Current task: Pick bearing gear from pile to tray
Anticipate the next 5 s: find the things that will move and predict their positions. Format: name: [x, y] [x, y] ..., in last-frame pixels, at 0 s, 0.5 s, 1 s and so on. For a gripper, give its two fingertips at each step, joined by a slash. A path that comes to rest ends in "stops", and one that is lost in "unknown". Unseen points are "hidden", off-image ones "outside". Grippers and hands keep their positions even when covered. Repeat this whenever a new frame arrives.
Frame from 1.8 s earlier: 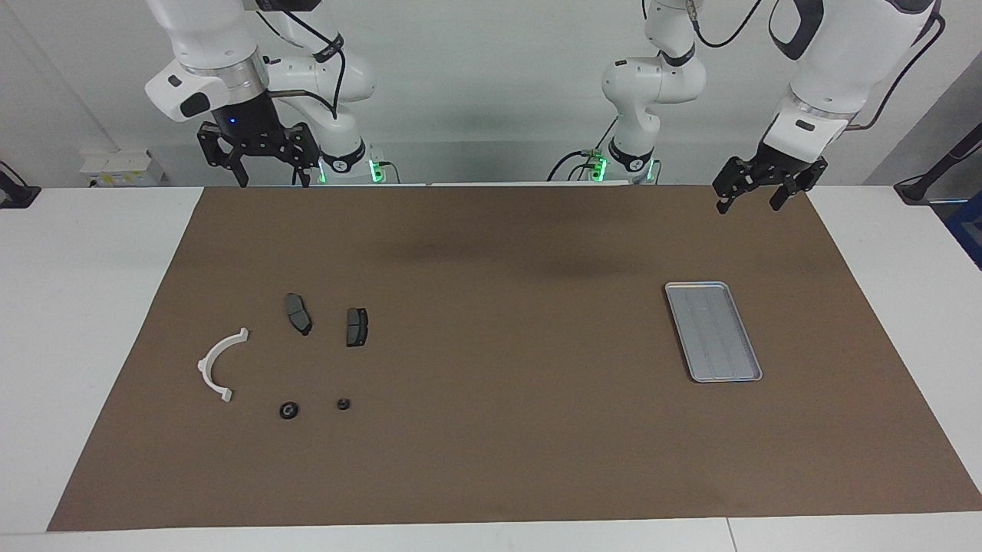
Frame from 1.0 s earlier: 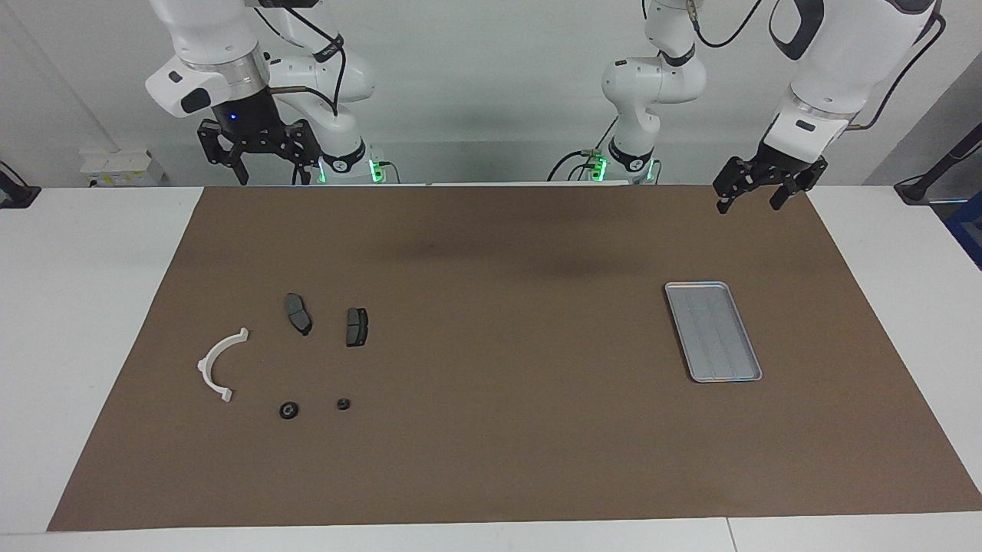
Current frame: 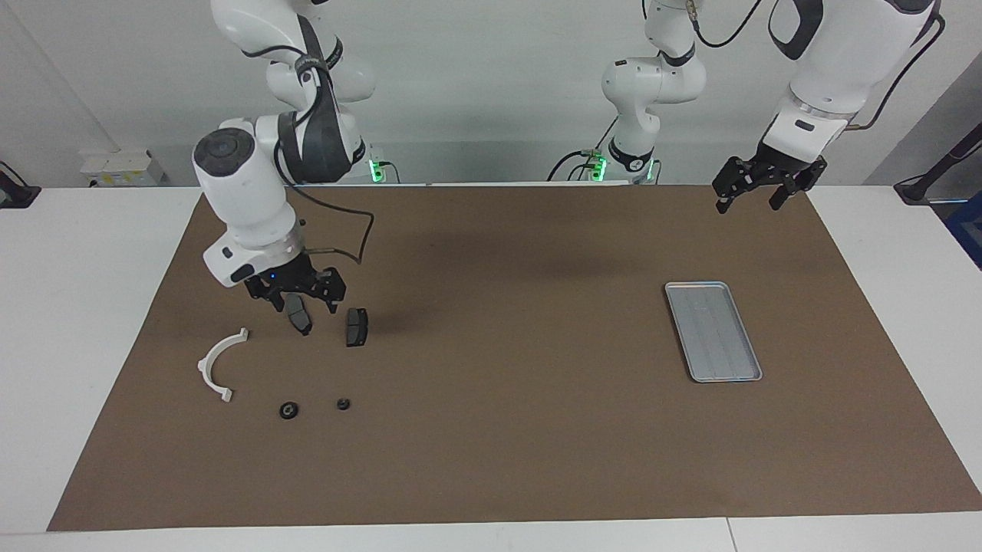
small black bearing gear: [344, 403] [344, 403] [344, 403] [344, 403] [344, 403] [344, 401] [399, 331] [495, 262] [542, 286] [535, 318] [534, 324]
robot's left gripper: [724, 209]/[774, 205] [724, 209]/[772, 204] [709, 212]/[757, 207] [709, 216]/[756, 211] [708, 216]/[755, 211] [707, 217]/[754, 211] [704, 222]/[750, 217] stops
robot's right gripper: [284, 310]/[332, 312] [299, 365]/[344, 372] [321, 391]/[364, 400] [321, 400]/[361, 408] [330, 404]/[353, 411] [336, 405]/[346, 408] [334, 339]/[346, 342] [488, 259]/[498, 264] [533, 284]/[542, 289] [530, 325]/[538, 331] [523, 324]/[538, 334]

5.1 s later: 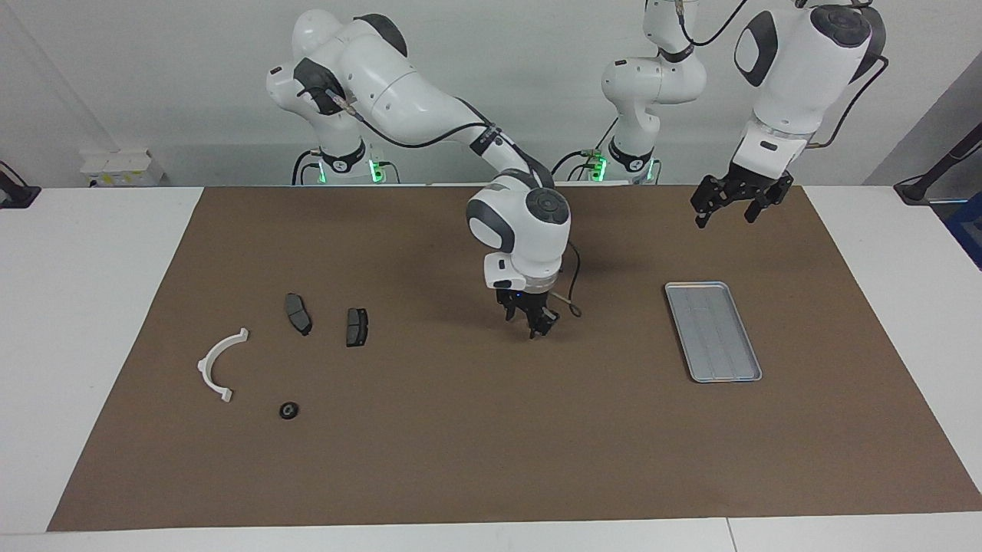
small black bearing gear: [534, 324] [534, 324] [534, 324] [534, 324] [534, 324] [534, 324] [534, 324] [534, 324] [534, 324] [570, 317] [657, 300]
large black bearing gear: [289, 409] [289, 409] [289, 409] [289, 409] [289, 409] [289, 409] [290, 406] [284, 359] [291, 306] [334, 280] [390, 273]
robot's left gripper: [703, 224]/[748, 219] [706, 226]/[751, 220] [685, 212]/[731, 204] [544, 256]/[587, 243] [531, 315]/[570, 302] [514, 321]/[552, 309] [515, 322]/[551, 310] [520, 327]/[556, 316] [521, 326]/[552, 316] [533, 326]/[542, 323] [615, 311]/[626, 308]
robot's right gripper: [513, 322]/[533, 336] [388, 321]/[426, 349] [270, 358]/[312, 378] [269, 390]/[309, 405] [269, 405]/[308, 420] [278, 411]/[299, 419] [281, 410]/[296, 416] [270, 366]/[286, 371] [273, 300]/[291, 306] [320, 276]/[338, 284] [379, 267]/[395, 276]

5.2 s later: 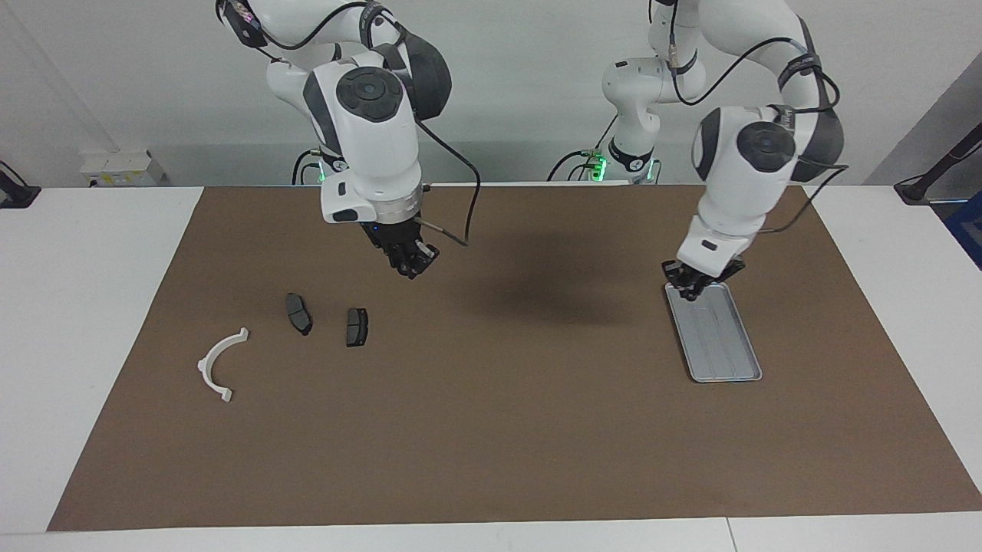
small black bearing gear: [687, 294] [729, 305] [713, 310] stops
large black bearing gear: [410, 270] [491, 280] [528, 296] [532, 310] [532, 310] [532, 310] [532, 310] [532, 310] [532, 310] [532, 310] [556, 308]
robot's left gripper: [683, 295]/[695, 293] [723, 307]/[734, 306] [710, 309]/[720, 309] [703, 310]/[713, 310] [702, 311]/[711, 311] [684, 307]/[716, 306] [594, 289]/[635, 279] [532, 291]/[570, 280] [518, 310]/[554, 299] [517, 316]/[551, 306] [528, 316]/[542, 312]
robot's right gripper: [397, 266]/[412, 275] [490, 275]/[503, 284] [528, 300]/[540, 309] [526, 311]/[538, 320] [515, 312]/[536, 328] [446, 319]/[483, 343] [318, 324]/[369, 334] [250, 328]/[305, 330] [248, 327]/[304, 325] [228, 301]/[287, 296] [211, 228]/[271, 225]

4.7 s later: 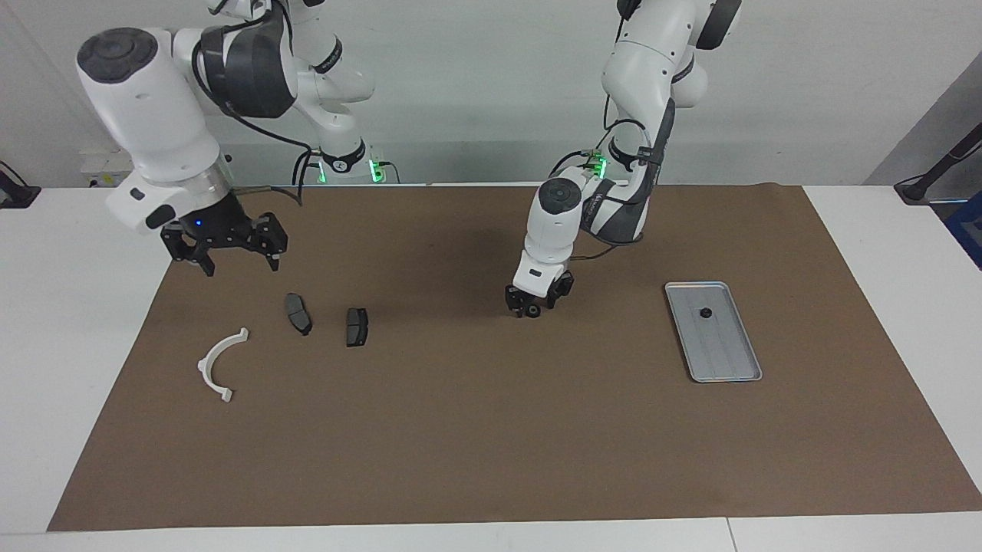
large black bearing gear: [532, 310] [576, 306] [643, 299] [719, 315] [719, 337] stops
robot's left gripper: [519, 316]/[549, 308] [534, 317]/[548, 313] [641, 299]/[658, 295] [737, 317]/[754, 315] [715, 343]/[730, 341] [706, 342]/[721, 341] [705, 341]/[723, 339] [700, 336]/[737, 333] [770, 279]/[816, 267] [750, 222]/[797, 210] [729, 217]/[779, 210]
robot's right gripper: [214, 271]/[273, 266] [219, 204]/[277, 204] [227, 205]/[284, 205] [238, 204]/[294, 204] [240, 204]/[296, 204] [240, 204]/[296, 204] [237, 211]/[293, 211] stops

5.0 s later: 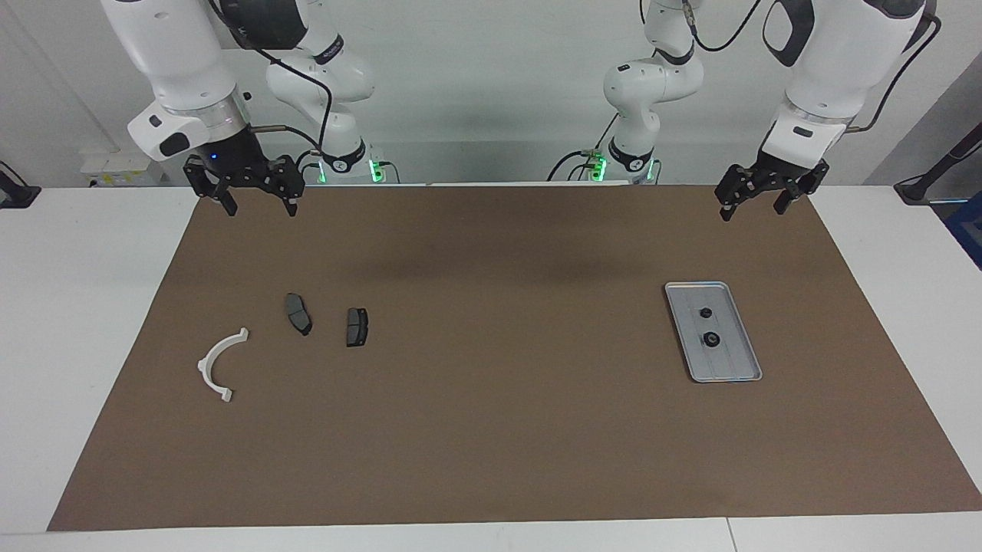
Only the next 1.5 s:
robot's left gripper: [729, 217]/[778, 209] [753, 215]/[801, 206] [741, 212]/[790, 206] [742, 210]/[790, 203]

